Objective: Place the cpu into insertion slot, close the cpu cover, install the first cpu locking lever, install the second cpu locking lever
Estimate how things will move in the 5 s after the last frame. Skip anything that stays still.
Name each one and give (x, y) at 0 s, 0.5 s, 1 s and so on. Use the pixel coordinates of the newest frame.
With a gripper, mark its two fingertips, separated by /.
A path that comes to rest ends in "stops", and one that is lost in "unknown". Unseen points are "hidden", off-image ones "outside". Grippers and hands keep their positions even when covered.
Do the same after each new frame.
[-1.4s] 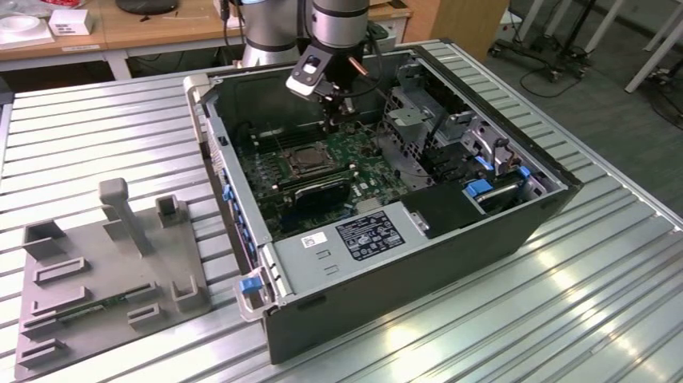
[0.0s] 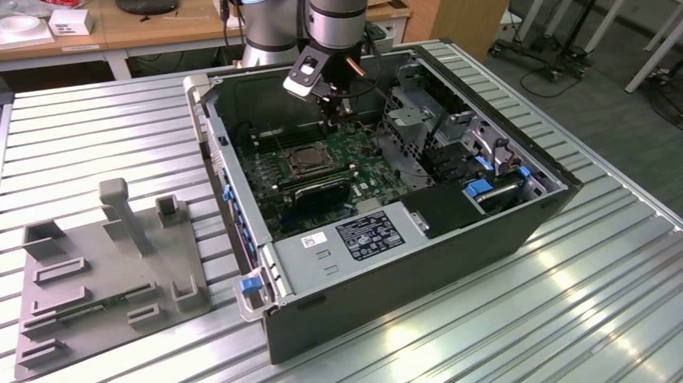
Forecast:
gripper: (332, 134)/(332, 134) (332, 135)/(331, 134) (331, 135)/(331, 135) (329, 136)/(329, 136) (327, 137)/(326, 137) (326, 137)/(326, 137) (326, 138)/(326, 137) (322, 139)/(322, 139) (319, 142)/(319, 142) (317, 145)/(317, 145) (314, 148)/(313, 148)

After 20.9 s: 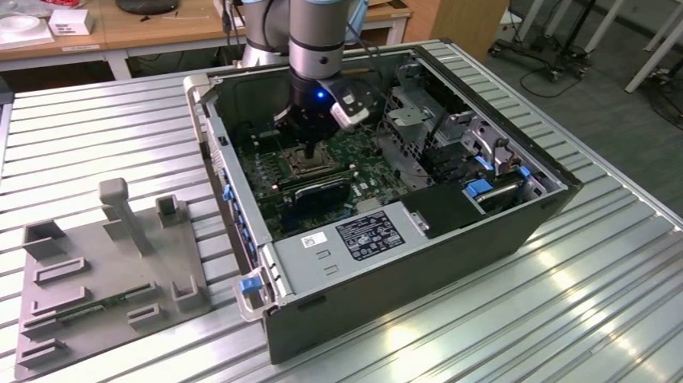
gripper: (310, 156)/(310, 156) (311, 156)/(311, 156) (311, 155)/(311, 156) (310, 156)/(309, 156) (306, 157)/(306, 158) (302, 159)/(302, 159) (298, 161)/(298, 161) stops

